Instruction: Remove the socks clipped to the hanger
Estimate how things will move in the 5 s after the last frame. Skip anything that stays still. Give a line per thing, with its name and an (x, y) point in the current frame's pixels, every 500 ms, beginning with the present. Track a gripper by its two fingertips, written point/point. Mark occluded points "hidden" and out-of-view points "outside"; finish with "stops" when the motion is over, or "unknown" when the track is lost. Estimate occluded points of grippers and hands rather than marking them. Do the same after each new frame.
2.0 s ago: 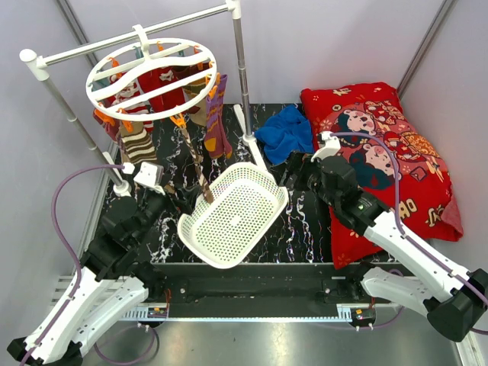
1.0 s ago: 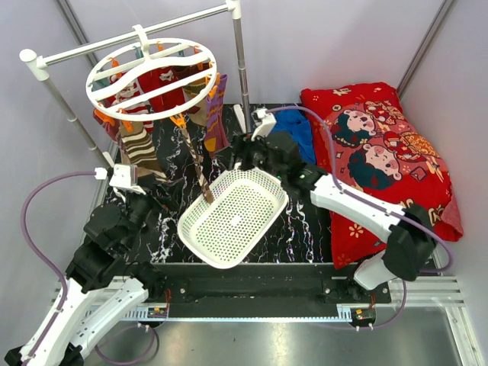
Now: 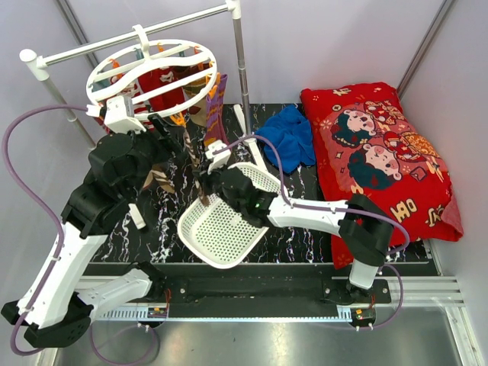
brown striped sock: (194, 165) (190, 169) (186, 173) (186, 176) (200, 211) (236, 223) (240, 225) (239, 217) stops
brown striped sock: (147, 156) (146, 156) (146, 155) (145, 155) (142, 154) (159, 160) (167, 157) (173, 157) (170, 157) (173, 156) (179, 155)
tan sock with purple stripes: (133, 156) hidden hidden hidden hidden (143, 164) (147, 162) (151, 161) (146, 159) (150, 161) (157, 164)
tan sock with purple stripes: (116, 139) (116, 138) (116, 137) (116, 137) (118, 139) (123, 146) (127, 148) (130, 150) (125, 148) (129, 152) (135, 158)
red and white striped sock: (128, 104) (128, 104) (128, 104) (128, 105) (129, 106) (126, 114) (125, 116) (126, 117) (126, 115) (126, 117) (126, 121)
robot's left gripper: (158, 134)/(181, 127) (155, 130)/(178, 124) (163, 124)/(183, 119) (172, 119)/(177, 118) (169, 123)/(188, 119) (148, 148)/(179, 146) (144, 160)/(175, 156) (148, 149)/(177, 145) (152, 143)/(171, 141) (174, 145)/(174, 145) (185, 149)/(185, 149)
robot's right gripper: (196, 171)/(196, 171) (189, 182)/(189, 182) (184, 185)/(184, 185) (183, 186)/(183, 186) (198, 188)/(198, 188) (234, 207)/(234, 207) (232, 213)/(250, 206) (239, 213)/(256, 205) (238, 213)/(254, 204) (211, 198)/(229, 184) (177, 174)/(193, 163)

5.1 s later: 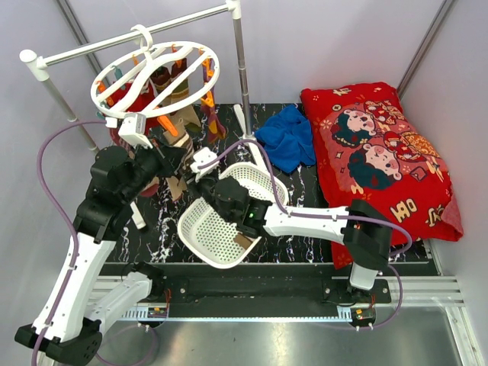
brown striped sock: (180, 155) (187, 167) (188, 173) (185, 175) (184, 177) (194, 196) (229, 207) (233, 211) stops
tan sock with purple stripes: (158, 165) (150, 164) (147, 163) (151, 162) (156, 161) (148, 159) (160, 161) (151, 159) (144, 164) (140, 158) (134, 157)
tan sock with purple stripes: (136, 159) (133, 156) (132, 155) (134, 156) (137, 158) (133, 153) (143, 162) (135, 153) (127, 153) (121, 148) (118, 147)
robot's left gripper: (185, 149)/(185, 149) (165, 144)/(187, 141) (148, 129)/(172, 122) (150, 126)/(170, 119) (153, 121)/(164, 117) (156, 115)/(160, 113) (154, 130)/(178, 125) (147, 144)/(173, 140) (125, 152)/(152, 145) (149, 149)/(150, 149) (123, 154)/(144, 147)
robot's right gripper: (181, 170)/(190, 164) (191, 169)/(191, 169) (187, 173)/(187, 173) (184, 178)/(184, 178) (183, 181)/(183, 181) (193, 187)/(193, 187) (229, 197)/(238, 194) (224, 201)/(247, 191) (222, 196)/(245, 185) (217, 192)/(239, 178) (199, 184)/(221, 167)

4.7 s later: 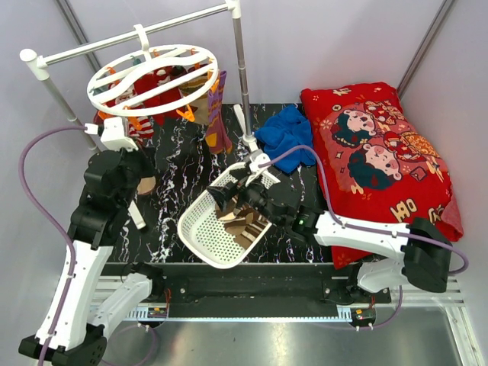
tan sock with purple stripes: (135, 159) (134, 156) (133, 158) (154, 159) (172, 160) (177, 163) (175, 167) (173, 164) (172, 164) (185, 175) (224, 210)
tan sock with purple stripes: (118, 147) (118, 147) hidden hidden (137, 156) (141, 160) (135, 158) (132, 157) (134, 158) (134, 158) (138, 161)
red and white striped sock: (131, 111) (133, 117) (133, 115) (130, 119) (128, 123) (128, 126) (127, 126) (127, 127) (129, 129) stops
robot's left gripper: (154, 148)/(154, 148) (112, 155)/(135, 146) (119, 141)/(129, 138) (148, 139)/(149, 139) (163, 138)/(164, 138) (164, 140)/(172, 138) (129, 131)/(152, 123) (126, 127)/(148, 118) (126, 123)/(139, 117) (133, 119)/(137, 117) (139, 121)/(151, 118)
robot's right gripper: (208, 187)/(230, 171) (200, 184)/(221, 168) (208, 183)/(230, 166) (198, 177)/(220, 160) (168, 169)/(190, 153) (176, 163)/(177, 162) (178, 172)/(178, 172) (177, 173)/(177, 173) (176, 173)/(176, 173) (184, 179)/(184, 179) (217, 192)/(222, 191)

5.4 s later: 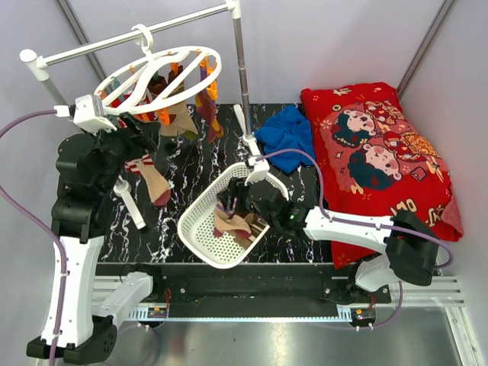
tan sock with purple stripes: (146, 169) (138, 159) (130, 154) (126, 152) (125, 151) (126, 153) (130, 156) (148, 158) (166, 158) (169, 158) (170, 160)
red and white striped sock: (130, 139) (132, 129) (130, 122) (130, 121) (130, 121) (129, 123) (129, 126) (129, 136) (129, 144) stops
robot's left gripper: (134, 128)/(157, 122) (109, 147)/(136, 137) (103, 146)/(129, 136) (112, 134)/(112, 133) (96, 154)/(119, 144) (100, 150)/(123, 141) (110, 136)/(115, 134) (135, 136)/(136, 136) (152, 136)/(152, 136) (156, 136)/(156, 136) (138, 142)/(157, 135)
robot's right gripper: (218, 195)/(234, 191) (212, 196)/(233, 191) (211, 194)/(231, 187) (213, 193)/(233, 185) (214, 194)/(233, 186) (221, 193)/(240, 184) (226, 189)/(245, 178) (206, 180)/(227, 168) (170, 169)/(192, 152) (158, 161)/(173, 149) (173, 164)/(174, 164)

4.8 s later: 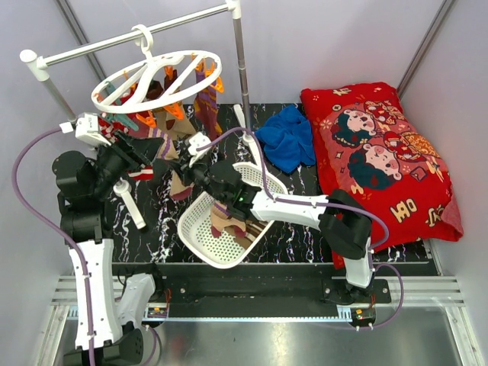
tan sock with purple stripes: (170, 160) (169, 161) (168, 162) (166, 167) (165, 169) (207, 193) (226, 212) (231, 218) stops
robot's left gripper: (149, 140)/(161, 137) (119, 137)/(142, 128) (119, 128)/(137, 120) (122, 123)/(138, 116) (128, 119)/(132, 117) (128, 119)/(133, 117) (128, 119)/(132, 118) (130, 123)/(142, 119) (139, 121)/(153, 119) (147, 116)/(160, 113) (155, 114)/(169, 113)
robot's right gripper: (170, 159)/(170, 159) (172, 164)/(173, 163) (170, 170)/(170, 170) (166, 176)/(166, 176) (166, 179)/(167, 179) (196, 185)/(197, 184) (213, 200)/(235, 192) (169, 179)/(190, 160) (138, 177)/(154, 153) (132, 163)/(147, 141) (130, 156)/(132, 152)

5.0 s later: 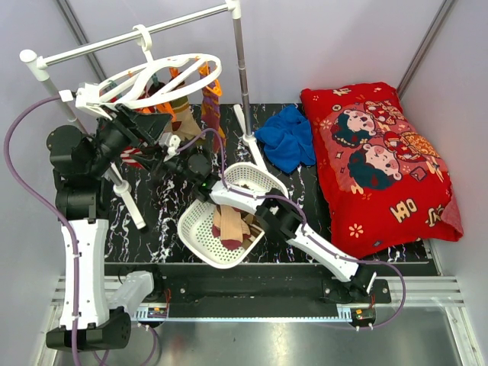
red and white striped sock: (133, 140) (145, 156) (158, 162) (166, 165) (164, 168) (161, 168) (159, 166) stops
white round clip hanger: (155, 81) (159, 79) (160, 81) (166, 78) (165, 79) (165, 79) (165, 79) stops
robot's left gripper: (155, 114)/(169, 113) (134, 127)/(156, 123) (99, 146)/(127, 134) (109, 140)/(131, 128) (127, 138)/(143, 127) (123, 137)/(139, 126) (123, 130)/(139, 120) (127, 130)/(144, 120) (127, 129)/(142, 119) (131, 128)/(146, 119) (129, 125)/(143, 117)
robot's right gripper: (130, 156)/(132, 151) (145, 167)/(145, 167) (163, 171)/(163, 171) (179, 181)/(179, 181) (176, 188)/(176, 188) (172, 192)/(172, 192) (168, 193)/(168, 193) stops

